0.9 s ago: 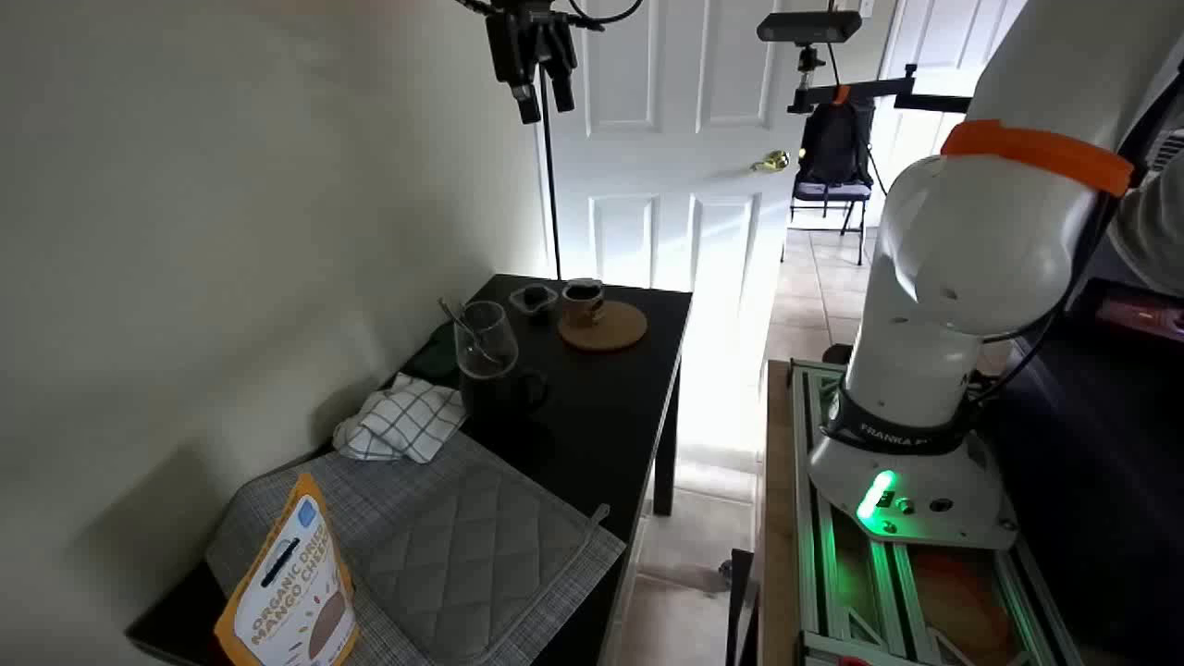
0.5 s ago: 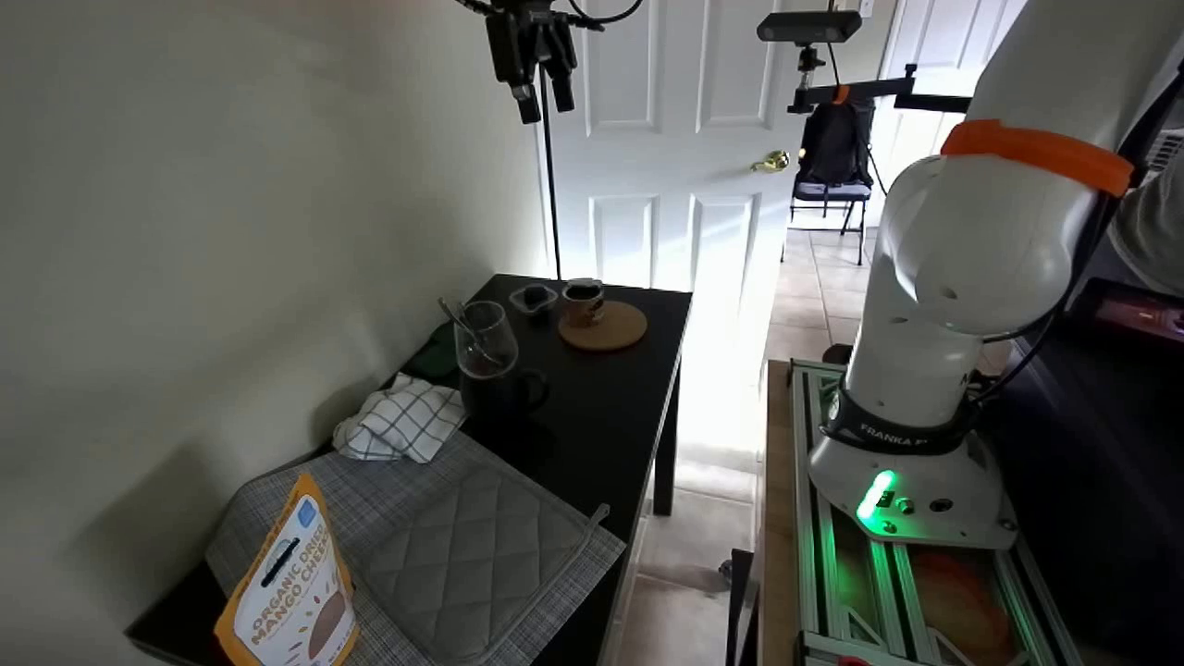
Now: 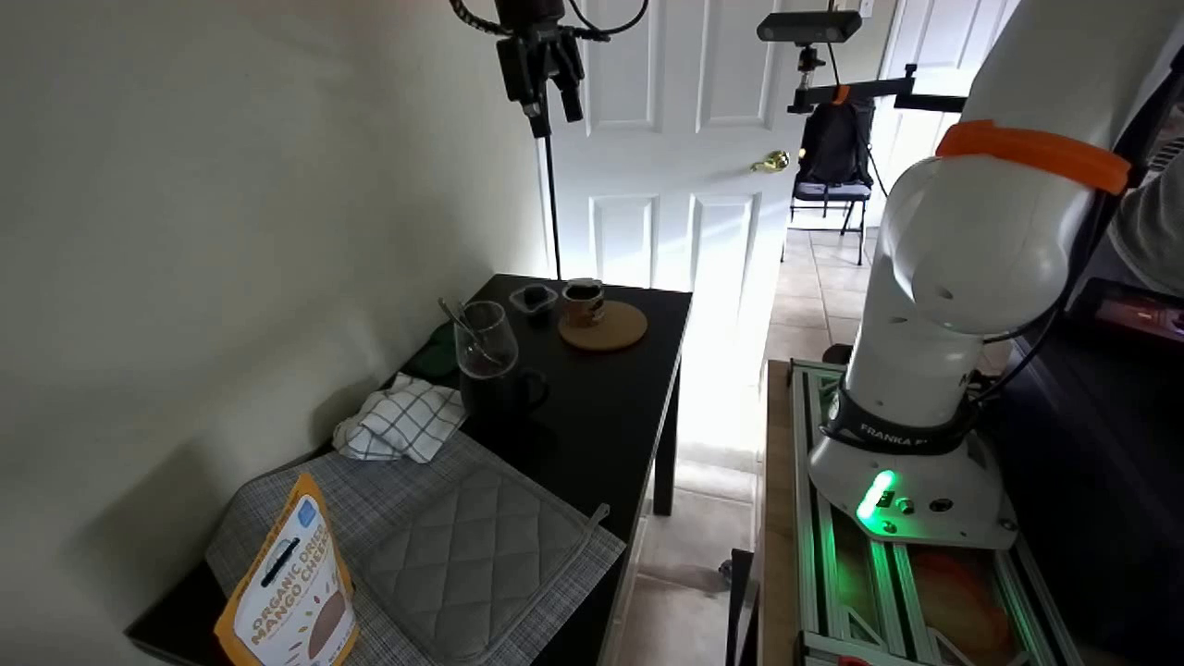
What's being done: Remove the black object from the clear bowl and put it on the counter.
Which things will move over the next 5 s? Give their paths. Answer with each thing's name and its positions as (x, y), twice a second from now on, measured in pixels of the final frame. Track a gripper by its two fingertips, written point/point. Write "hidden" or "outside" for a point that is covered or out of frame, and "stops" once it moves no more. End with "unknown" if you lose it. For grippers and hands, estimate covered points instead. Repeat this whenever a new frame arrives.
gripper: (575, 121)/(547, 137) (583, 182)/(549, 200) (585, 208)/(550, 224) (564, 202)/(532, 220) (552, 237)/(521, 253) (545, 246)/(514, 260) (512, 266)/(480, 279) (517, 296)/(482, 309) stops

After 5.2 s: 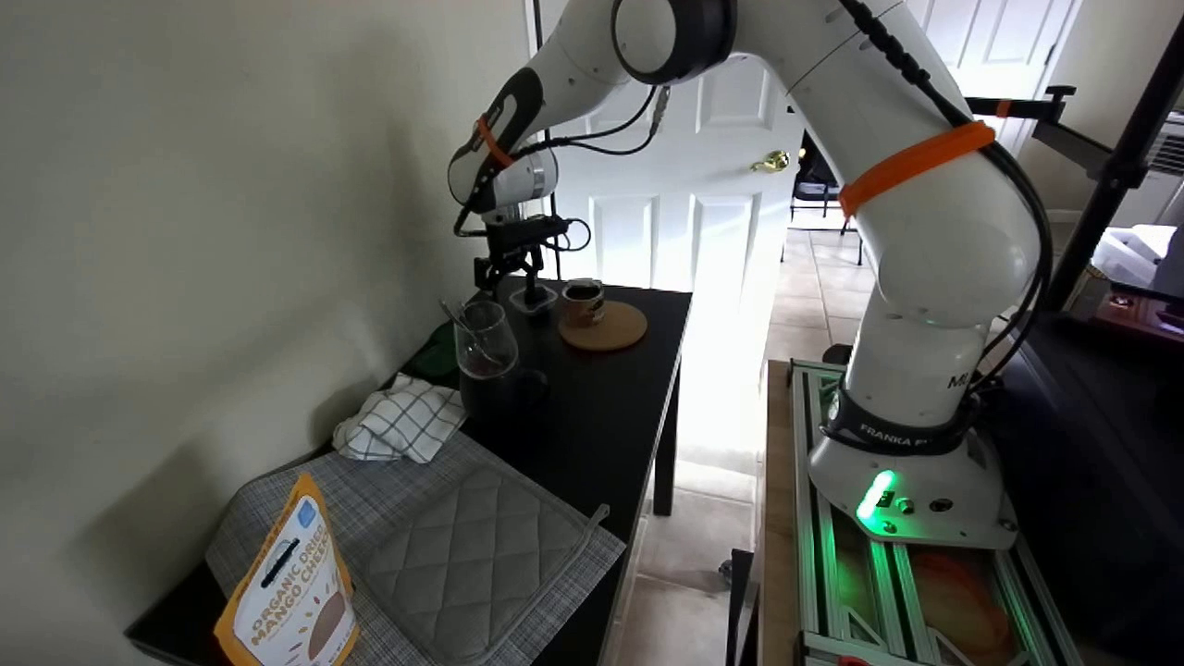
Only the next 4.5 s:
small round black object: (535, 296) (535, 296) (535, 296) (536, 296) (536, 296) (538, 294) (538, 289) (525, 277) (499, 277) (495, 283)
gripper: (530, 291)/(497, 305) (532, 274)/(497, 286) (548, 274)/(511, 283) (556, 282)/(519, 290) (558, 285)/(530, 290) (544, 288)/(537, 290) (539, 283)/(538, 284) (532, 262)/(530, 263) (499, 270)/(498, 270) (501, 271)/(500, 271)

